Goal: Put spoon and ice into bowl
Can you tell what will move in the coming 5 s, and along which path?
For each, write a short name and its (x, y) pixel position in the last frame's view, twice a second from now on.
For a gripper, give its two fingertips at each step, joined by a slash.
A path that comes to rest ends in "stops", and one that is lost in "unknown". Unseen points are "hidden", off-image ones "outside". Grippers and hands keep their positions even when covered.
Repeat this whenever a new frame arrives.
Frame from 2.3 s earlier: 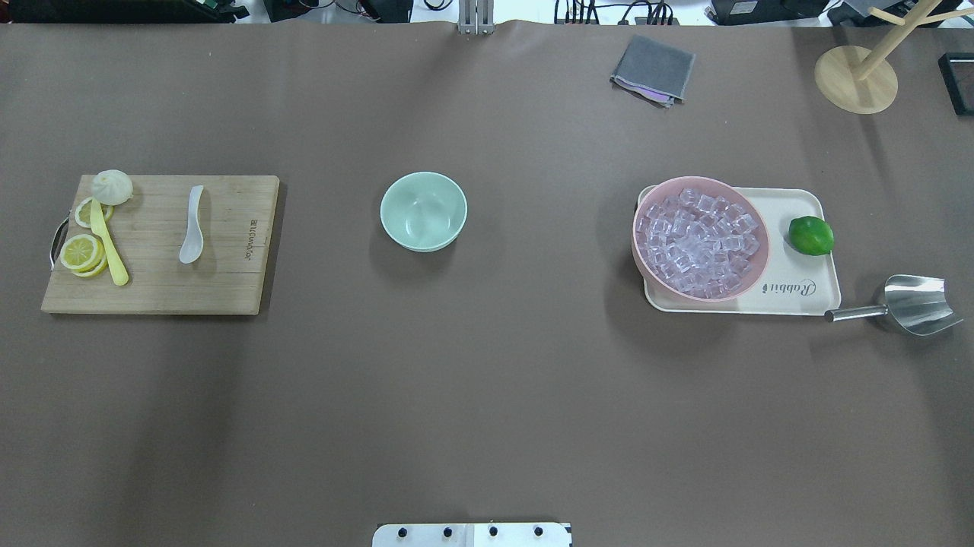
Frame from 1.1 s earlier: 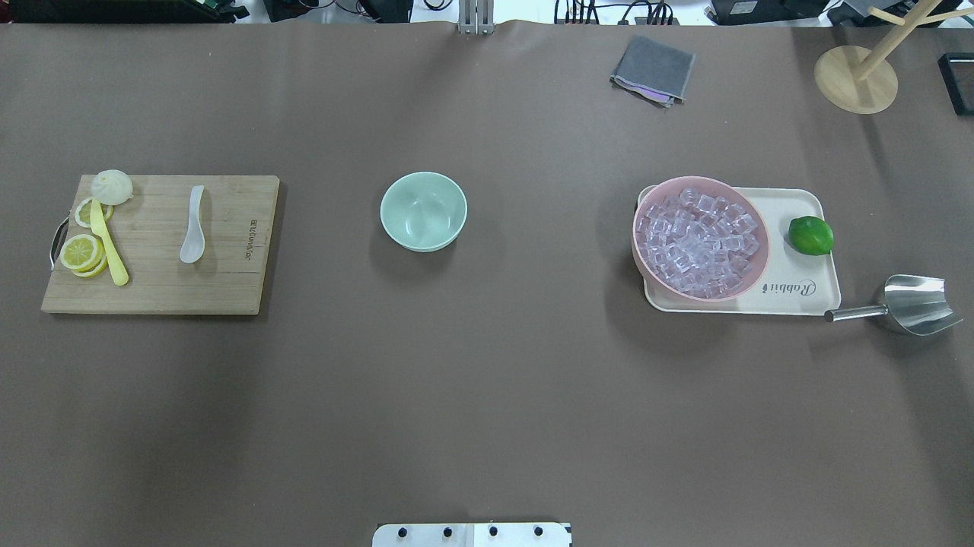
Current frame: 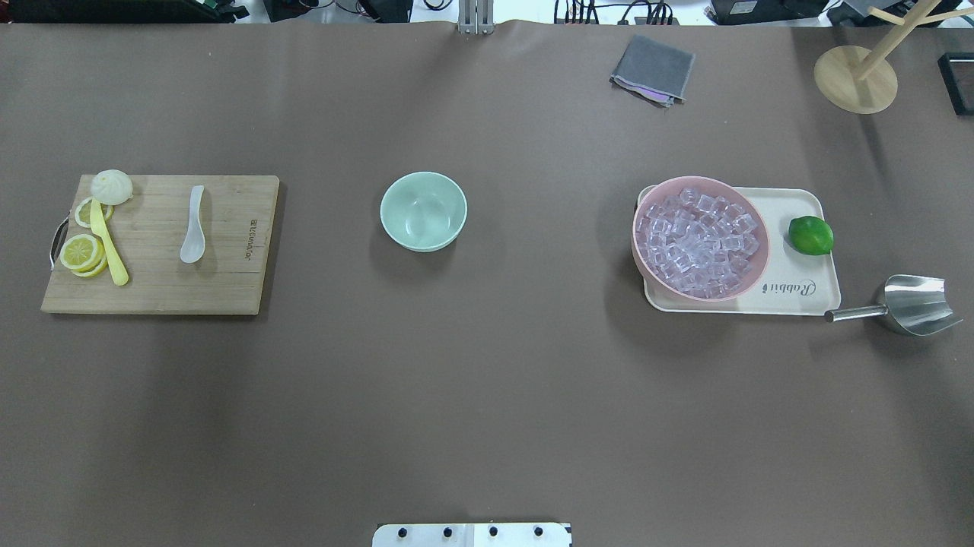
white ceramic spoon: (192, 226) (192, 226) (192, 226) (192, 226) (192, 226) (209, 219) (271, 198) (358, 213) (398, 219) (409, 214) (412, 213)
robot's left gripper: outside (42, 167)/(94, 172) (120, 186)/(173, 190) (154, 204)/(202, 206) (186, 213)/(216, 214) (206, 209)/(215, 209) (271, 183)/(279, 180) (367, 196)/(375, 191) (388, 202)/(396, 198) (372, 207)/(397, 196) (266, 195)/(324, 195)
robot's right gripper: outside (889, 204)/(949, 197) (771, 220)/(833, 223) (734, 223)/(797, 228) (730, 222)/(794, 227) (730, 222)/(793, 227) (732, 222)/(795, 227) (728, 221)/(791, 229) (721, 223)/(783, 231) stops

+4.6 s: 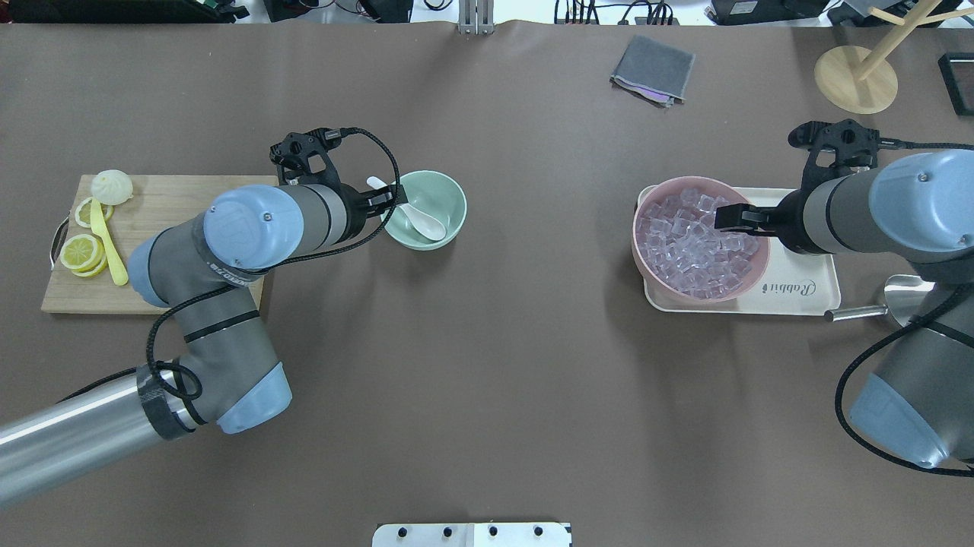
clear ice cube: (664, 245) (664, 245) (664, 245) (664, 245) (664, 245) (664, 245) (656, 245) (657, 235) (632, 204) (565, 192) (481, 202)
robot's left gripper: (354, 209)/(391, 198) (227, 186)/(285, 192) (167, 178)/(224, 191) (161, 180)/(217, 194) (159, 181)/(216, 195) (158, 182)/(215, 196) (158, 183)/(215, 196) (159, 183)/(215, 196) (161, 183)/(217, 196) (87, 143)/(142, 166) outside
robot's right gripper: (719, 222)/(782, 229) (715, 224)/(772, 230) (688, 227)/(736, 231) (676, 233)/(719, 236) (676, 239)/(714, 241) (674, 243)/(708, 244) (671, 244)/(697, 245) (675, 235)/(695, 236) (652, 204)/(672, 205) (584, 190)/(605, 192) (510, 199)/(530, 203)

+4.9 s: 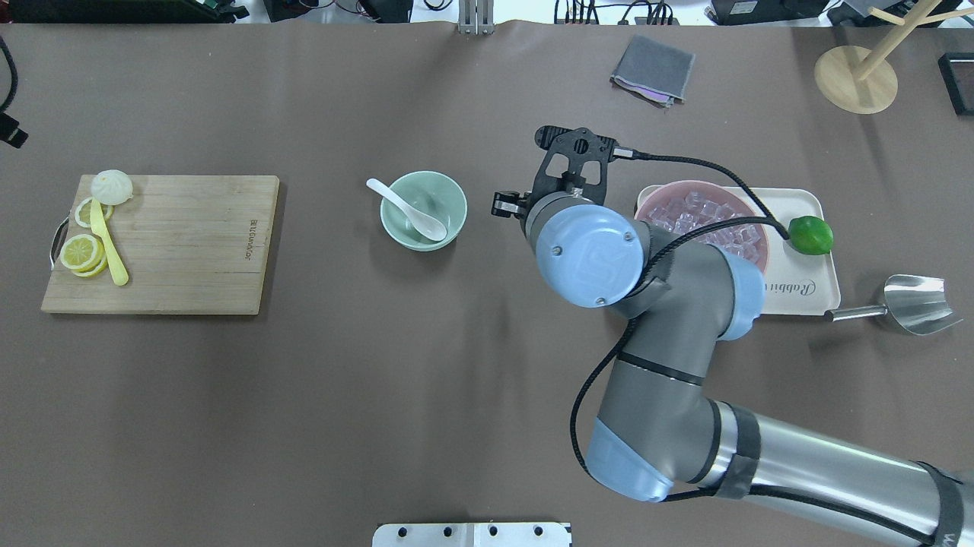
clear ice cube: (496, 204) (414, 197) hidden hidden hidden hidden (431, 232) stops
robot's left gripper: outside/(18, 144) outside outside outside outside outside outside outside stops
robot's right gripper: (524, 198)/(543, 201) (454, 194)/(473, 200) (413, 206)/(430, 212) (395, 206)/(435, 221) (415, 165)/(470, 188) (549, 165)/(611, 177) (718, 156)/(785, 147) (934, 177)/outside outside outside outside

